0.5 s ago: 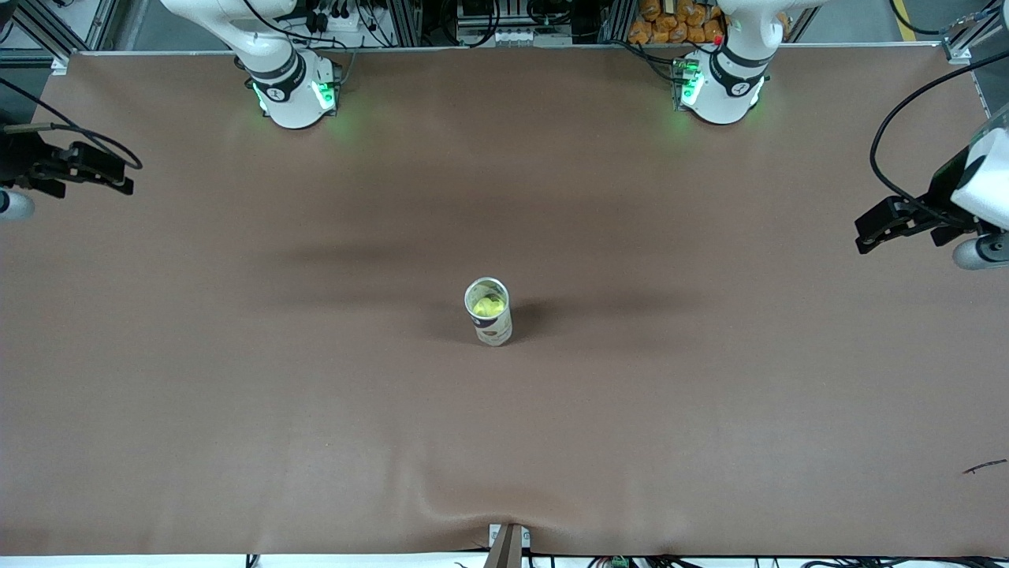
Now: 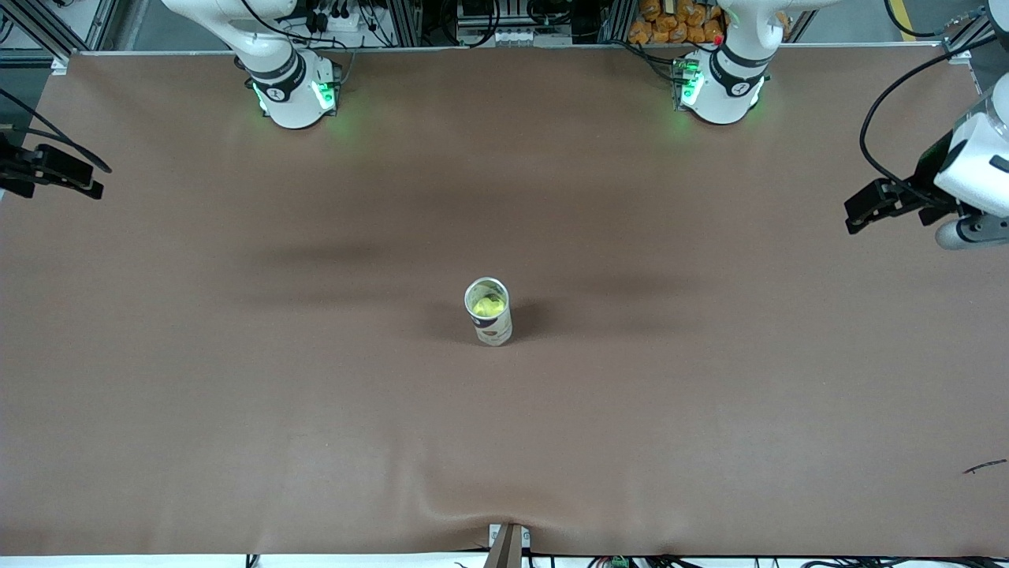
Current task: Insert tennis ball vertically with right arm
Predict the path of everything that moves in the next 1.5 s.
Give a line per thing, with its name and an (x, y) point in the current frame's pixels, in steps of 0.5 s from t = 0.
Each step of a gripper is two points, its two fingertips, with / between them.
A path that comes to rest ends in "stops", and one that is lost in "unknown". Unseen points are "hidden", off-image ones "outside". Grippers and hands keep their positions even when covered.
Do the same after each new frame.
robot's left gripper: (852, 229)/(918, 221) (851, 205)/(917, 196) (838, 194)/(904, 186) (833, 190)/(899, 182)

